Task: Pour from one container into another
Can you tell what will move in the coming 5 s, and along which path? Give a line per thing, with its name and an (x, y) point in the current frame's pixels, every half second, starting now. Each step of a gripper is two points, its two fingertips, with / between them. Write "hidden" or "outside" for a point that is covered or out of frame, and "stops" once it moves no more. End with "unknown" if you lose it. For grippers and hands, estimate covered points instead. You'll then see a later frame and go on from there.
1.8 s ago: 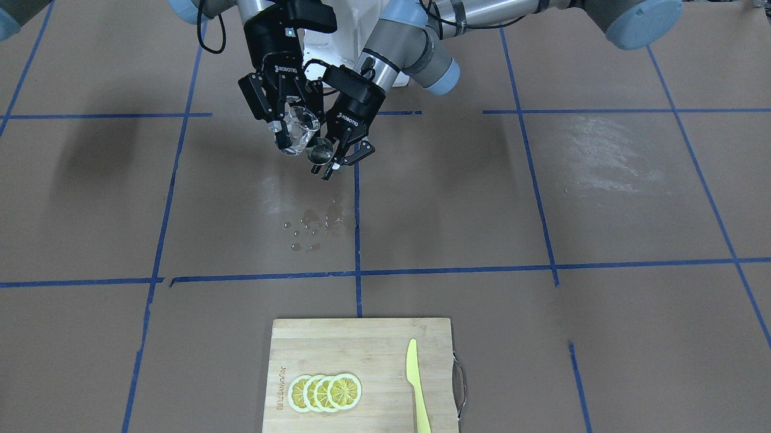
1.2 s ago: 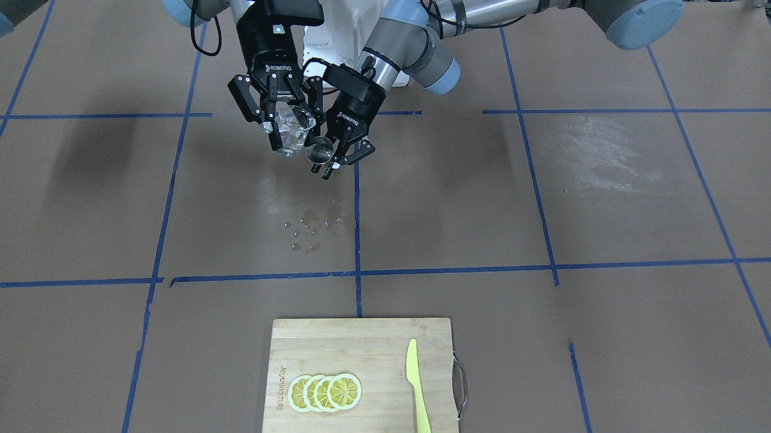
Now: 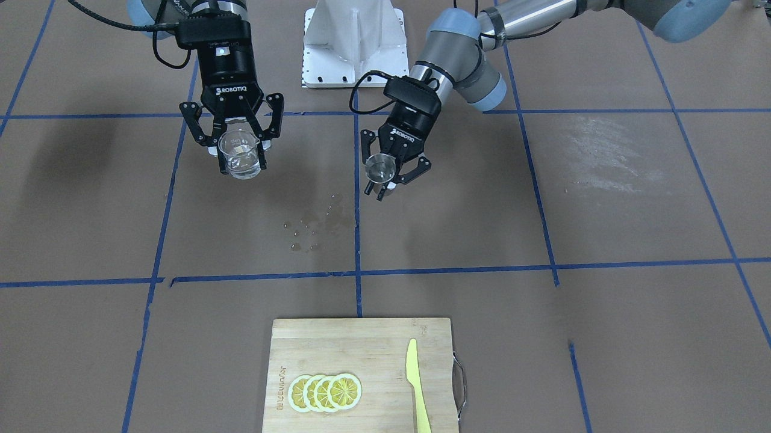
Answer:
clear glass measuring cup: (241, 153) (205, 164) (171, 174) (158, 170) (145, 166) (132, 162) (126, 167) (120, 172) stops
steel double-cone jigger: (381, 174) (437, 184) (492, 194) (532, 193) (572, 192) (612, 191) (598, 186) (584, 181) (575, 180) stops
robot's left gripper: (375, 200)/(366, 195) (430, 210)/(419, 207) (492, 223)/(481, 221) (564, 219)/(553, 219) (614, 214)/(605, 215) (619, 214)/(610, 215) (597, 204)/(588, 204) (582, 199)/(573, 200) (579, 200)/(570, 201) stops
robot's right gripper: (261, 174)/(226, 178) (245, 183)/(214, 187) (185, 197)/(155, 197) (158, 197)/(129, 196) (148, 192)/(119, 190) (148, 184)/(121, 183) (136, 189)/(110, 188) stops

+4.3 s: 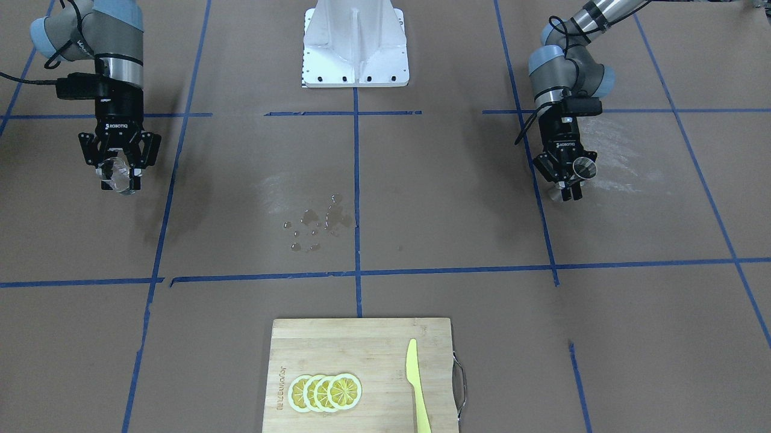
robot's left gripper: (577, 200)/(568, 200) (575, 201)/(567, 201) (572, 201)/(564, 202) (573, 202)/(560, 202) (575, 201)/(556, 202) (577, 196)/(539, 197) (579, 193)/(541, 193) (586, 180)/(548, 179) (579, 162)/(541, 158) (579, 144)/(542, 138) (577, 135)/(540, 128)

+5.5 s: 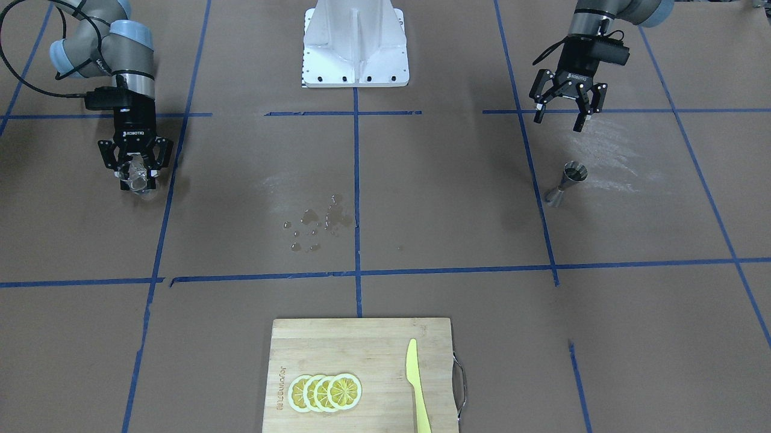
robot's left gripper: (575, 132)/(538, 124) (575, 132)/(538, 124) (575, 132)/(538, 124) (575, 132)/(538, 124) (574, 132)/(537, 124) (574, 132)/(537, 124) (573, 132)/(537, 124) (572, 132)/(536, 123) (572, 132)/(535, 123) (566, 129)/(530, 119) (561, 118)/(524, 108)
robot's right gripper: (150, 192)/(127, 193) (154, 192)/(123, 192) (162, 187)/(119, 188) (164, 186)/(120, 187) (161, 187)/(117, 188) (159, 185)/(116, 187) (150, 173)/(105, 175) (156, 162)/(113, 165) (165, 129)/(123, 135) (177, 95)/(133, 98) (165, 82)/(119, 84)

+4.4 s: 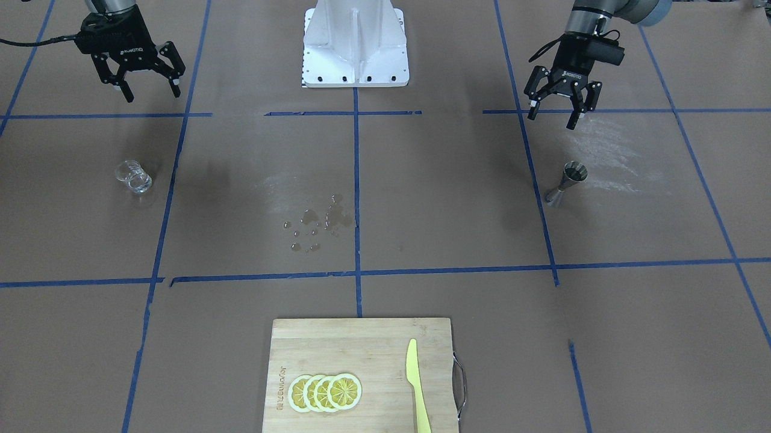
robot's left gripper: (568, 130)/(532, 121) (561, 120)/(525, 110) (564, 107)/(524, 100) (571, 100)/(530, 94) (635, 119)/(588, 109) (734, 158)/(681, 141) outside/(750, 159) outside/(770, 166) outside outside outside
robot's right gripper: (178, 99)/(135, 103) (168, 82)/(122, 84) (149, 81)/(100, 83) (123, 88)/(67, 92) (82, 96)/(18, 102) (17, 120)/outside outside outside outside outside outside

